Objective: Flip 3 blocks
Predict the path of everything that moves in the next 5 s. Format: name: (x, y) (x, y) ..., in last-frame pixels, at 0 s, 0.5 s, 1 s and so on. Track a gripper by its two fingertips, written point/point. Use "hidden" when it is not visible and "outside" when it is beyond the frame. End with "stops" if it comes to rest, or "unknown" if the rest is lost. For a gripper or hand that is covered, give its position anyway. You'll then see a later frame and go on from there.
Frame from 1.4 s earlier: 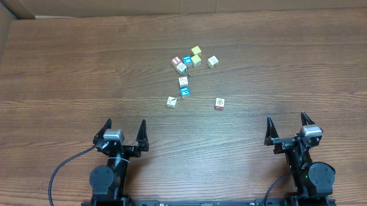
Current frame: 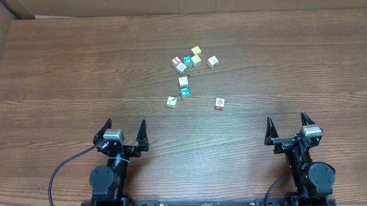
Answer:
robot's right gripper: (269, 118)/(301, 114) (269, 118)/(301, 114) (269, 118)/(301, 114) (269, 118)/(301, 114) (269, 117)/(301, 113) (269, 118)/(301, 113) (269, 118)/(299, 115) (287, 110)/(324, 107) (277, 71)/(312, 70) (238, 74)/(242, 75) (211, 92)/(233, 95)

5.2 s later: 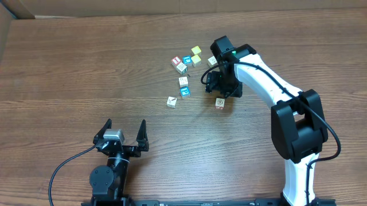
red and white letter block: (220, 104) (220, 106) (219, 110) (214, 123) (227, 132) (226, 132) (225, 132) (222, 132) (221, 131) stops
robot's right gripper: (210, 92)/(229, 95) (218, 102)/(223, 102) (218, 105)/(224, 106) (204, 121)/(220, 121) (208, 127)/(228, 127) (222, 124)/(241, 125) (219, 134)/(230, 133) (217, 130)/(227, 130) (217, 129)/(225, 129) (210, 126)/(228, 127) (199, 80)/(217, 82)

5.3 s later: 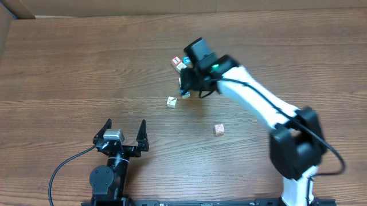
blue and white letter block: (185, 92) hidden hidden hidden (199, 113) (210, 136) (212, 144) hidden hidden hidden hidden
robot's right gripper: (183, 83)/(200, 83) (181, 92)/(195, 91) (180, 90)/(194, 89) (188, 97)/(196, 96) (196, 112)/(203, 111) (190, 124)/(212, 123) (204, 129)/(208, 129) (211, 153)/(211, 153) (215, 160)/(215, 160) (216, 150)/(216, 150) (214, 145)/(214, 145)

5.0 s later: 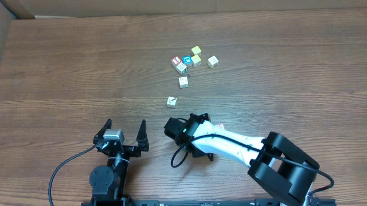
robot's left gripper: (113, 120)/(142, 121) (113, 120)/(142, 121) (113, 120)/(142, 121) (113, 120)/(142, 121) (113, 120)/(142, 121) (113, 120)/(142, 121) (113, 120)/(142, 121) (109, 119)/(139, 119) (112, 120)/(140, 120) (108, 93)/(140, 90) (133, 91)/(147, 87)
robot's right gripper: (214, 145)/(214, 145) (216, 139)/(216, 139) (197, 129)/(197, 129) (164, 114)/(186, 110) (168, 96)/(194, 96) (262, 66)/(283, 82) (306, 68)/(322, 89) stops

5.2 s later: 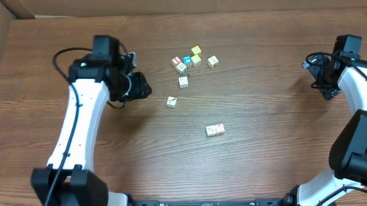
white block with blue X face: (171, 102) (171, 102) (171, 102) (171, 102) (174, 111) (177, 125) (180, 134) (182, 140) (183, 140) (188, 139) (195, 137)
robot's left gripper: (139, 94)/(149, 92) (163, 96)/(176, 96) (165, 100)/(176, 101) (168, 101)/(176, 102) (167, 101)/(172, 101) (178, 123)/(182, 124) (179, 129)/(195, 130) (174, 128)/(174, 128) (171, 153)/(171, 153) (180, 143)/(181, 143) (189, 135)/(189, 135)

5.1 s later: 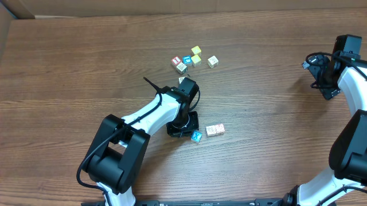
robot's left gripper: (190, 135)/(190, 135) (181, 144)/(181, 144) (189, 145)/(189, 145) (194, 142)/(194, 142) (194, 138)/(194, 138) (188, 135)/(188, 135) (186, 135)/(186, 135) (185, 133)/(185, 133) (184, 132)/(184, 132) (175, 130)/(175, 130) (182, 138)/(182, 138)

